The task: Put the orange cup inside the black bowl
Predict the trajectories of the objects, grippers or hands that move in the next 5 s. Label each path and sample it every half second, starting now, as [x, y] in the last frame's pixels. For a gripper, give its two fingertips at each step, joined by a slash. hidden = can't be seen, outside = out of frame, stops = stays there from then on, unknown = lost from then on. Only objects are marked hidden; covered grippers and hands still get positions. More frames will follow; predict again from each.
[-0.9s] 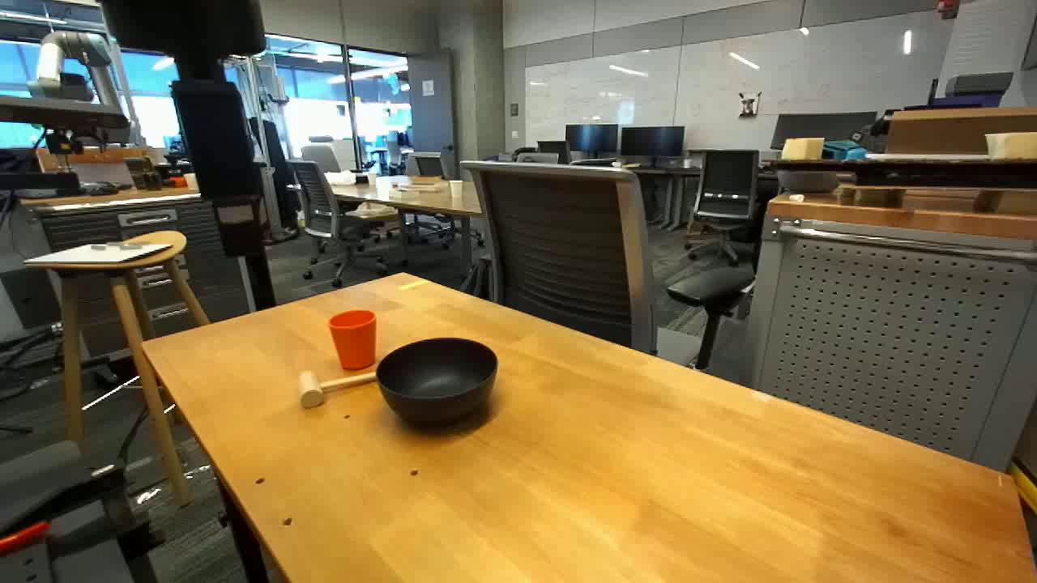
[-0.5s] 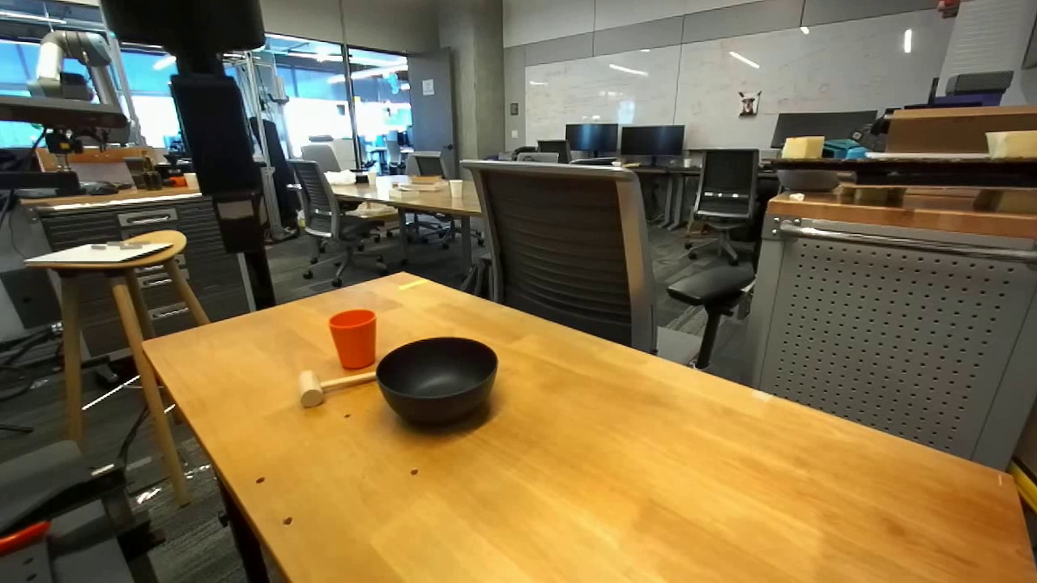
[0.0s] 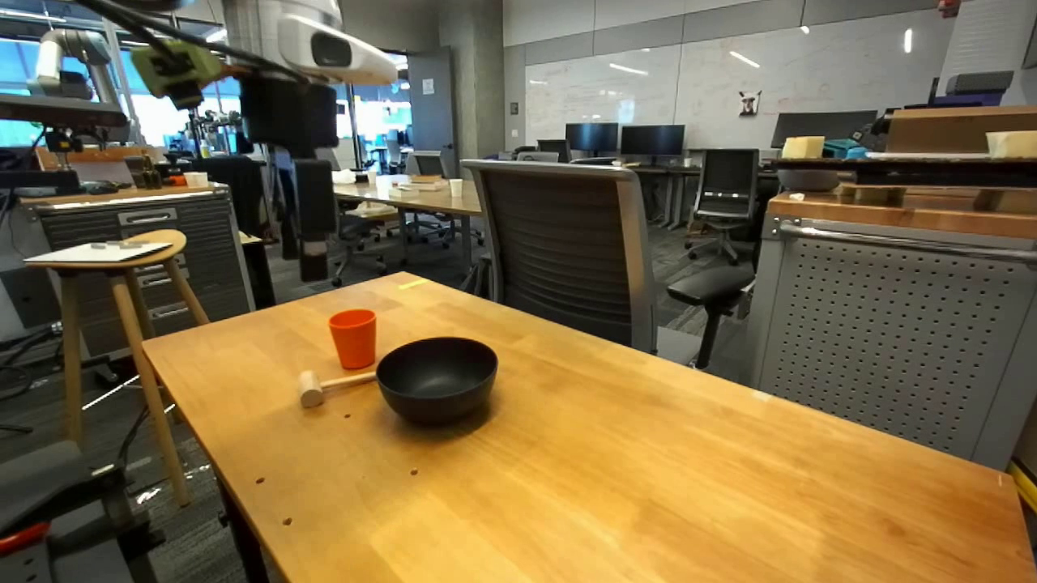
orange cup: [353, 338] [353, 338] [353, 338] [374, 326] [381, 332] [408, 289] [441, 278] [447, 296] [412, 347] [414, 340] [426, 346]
gripper: [313, 279]/[294, 260] [363, 296]/[326, 292] [389, 312]/[352, 308] [410, 339]/[387, 335] [405, 339]/[401, 337] [429, 294]/[426, 293] [470, 241]/[468, 241] [474, 280]/[472, 280] [413, 362]/[412, 360] [420, 347]/[419, 346] [440, 317]/[438, 315]

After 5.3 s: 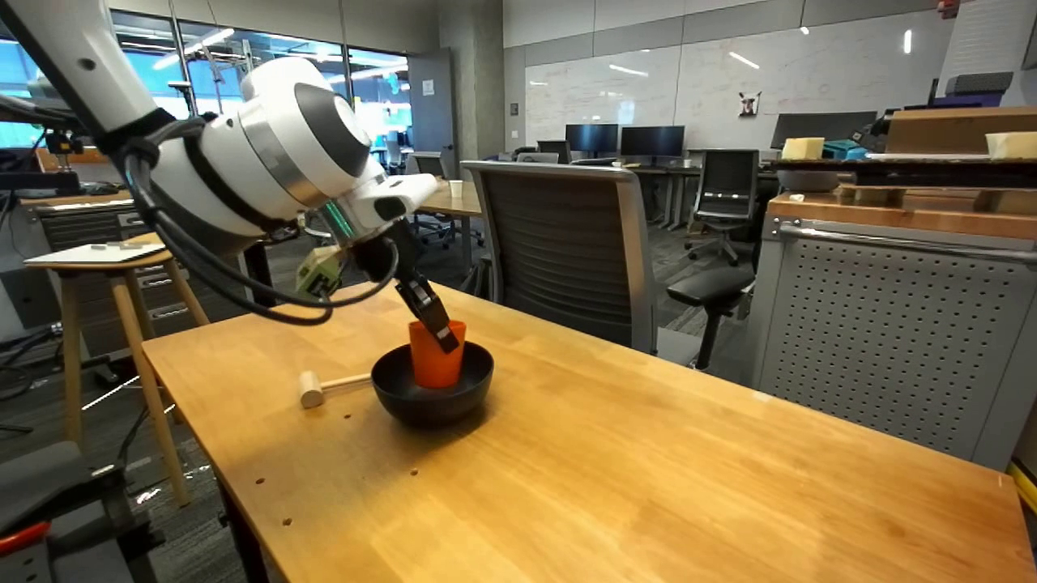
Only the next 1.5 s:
orange cup: [438, 353] [447, 363] stops
gripper: [452, 349]/[450, 347] [469, 375]/[467, 373] [479, 368]/[466, 353] [436, 340]/[416, 325]

